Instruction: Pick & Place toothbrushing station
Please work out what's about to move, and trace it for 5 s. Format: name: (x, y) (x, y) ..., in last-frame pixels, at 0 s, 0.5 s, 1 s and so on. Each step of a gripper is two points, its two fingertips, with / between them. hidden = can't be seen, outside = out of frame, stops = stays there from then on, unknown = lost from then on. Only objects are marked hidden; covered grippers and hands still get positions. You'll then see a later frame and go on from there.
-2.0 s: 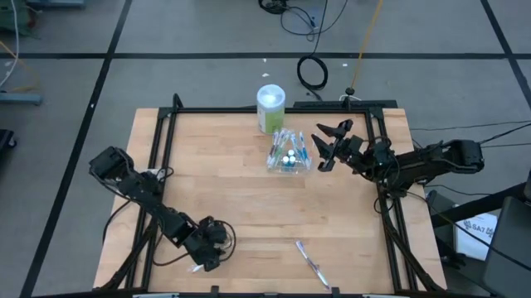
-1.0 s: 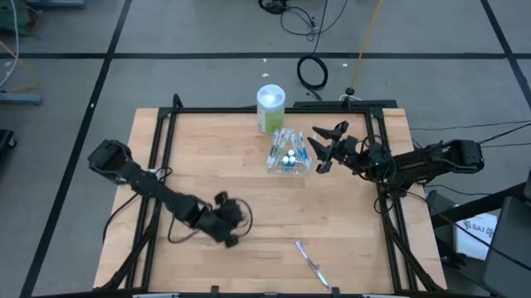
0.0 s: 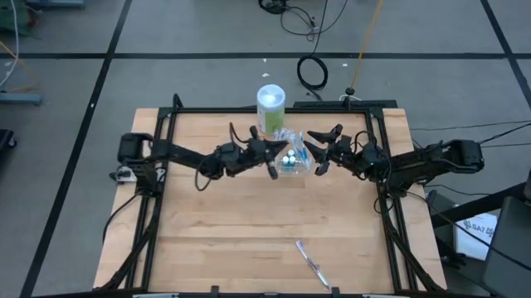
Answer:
white wrapped toothbrush: (286, 142) (286, 145) (283, 147) (281, 149) (279, 148) stops
robot's left gripper: (288, 142)/(288, 142) (288, 145)/(289, 145) (287, 150)/(287, 150) (282, 150)/(283, 150) (279, 148)/(280, 149) (277, 147)/(283, 153) (265, 149)/(271, 157) (241, 141)/(245, 151) (238, 148)/(243, 157) (242, 155)/(246, 163) (242, 155)/(246, 164)
robot's right gripper: (304, 140)/(308, 132) (302, 143)/(305, 136) (301, 144)/(305, 136) (302, 142)/(306, 134) (303, 141)/(307, 133) (302, 142)/(306, 134) (293, 167)/(294, 157) (287, 212)/(288, 203) (304, 245)/(306, 237) (303, 257)/(304, 246) (301, 259)/(302, 249)

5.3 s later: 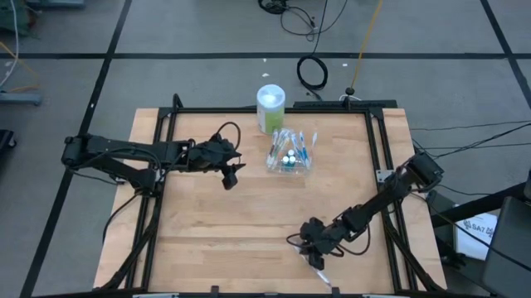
wrapped toothbrush with purple end: (313, 266) (297, 236) (296, 185) (306, 147) (310, 151) (306, 158) stops
robot's left gripper: (242, 155)/(245, 164) (228, 156)/(231, 165) (226, 156)/(230, 166) (226, 157)/(230, 166) (226, 152)/(230, 161) (226, 151)/(230, 161) (226, 153)/(229, 162) (204, 141)/(208, 151) (193, 144)/(197, 154) (191, 149)/(193, 160) (202, 157)/(203, 168)
robot's right gripper: (301, 254)/(302, 249) (295, 243)/(295, 243) (291, 171)/(291, 171) (306, 139)/(306, 139) (315, 144)/(315, 144) (309, 156)/(309, 156) (306, 160)/(309, 155) (313, 163)/(315, 156) (327, 175)/(326, 168) (331, 175)/(330, 170) (333, 181)/(332, 177)

